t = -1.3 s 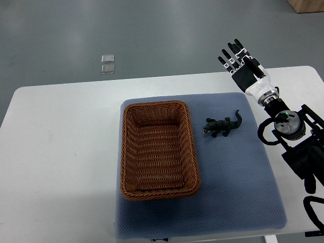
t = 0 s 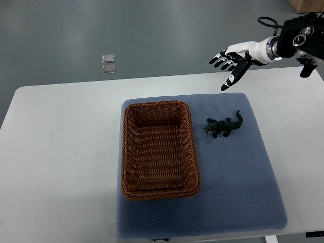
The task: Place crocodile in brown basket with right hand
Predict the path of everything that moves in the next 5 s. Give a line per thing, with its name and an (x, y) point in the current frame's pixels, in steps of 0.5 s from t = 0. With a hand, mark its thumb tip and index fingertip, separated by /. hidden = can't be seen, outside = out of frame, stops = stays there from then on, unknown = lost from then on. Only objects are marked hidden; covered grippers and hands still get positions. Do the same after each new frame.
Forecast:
dark green toy crocodile: (223, 125) (223, 125) (223, 125) (223, 125) (223, 125) (222, 122) (220, 93) (204, 68) (153, 100) (151, 115) (156, 127)
right robot hand: (222, 90)/(211, 63) (223, 103)/(205, 79) (225, 116)/(202, 96) (232, 132)/(210, 112) (236, 138)/(215, 116) (230, 132)/(216, 119) (230, 103)/(215, 88) (218, 78)/(200, 61) (167, 107)/(149, 95) (164, 120)/(146, 107) (168, 130)/(150, 116)

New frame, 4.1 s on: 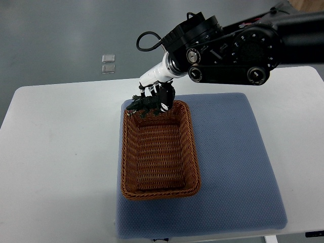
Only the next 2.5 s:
dark green toy crocodile: (147, 104) (152, 116) (157, 128) (160, 137) stops
right robot hand: (161, 110)/(143, 98) (165, 121)/(147, 108) (168, 131)/(151, 117) (171, 132)/(154, 116) (183, 88)/(177, 66) (191, 58)/(193, 32)

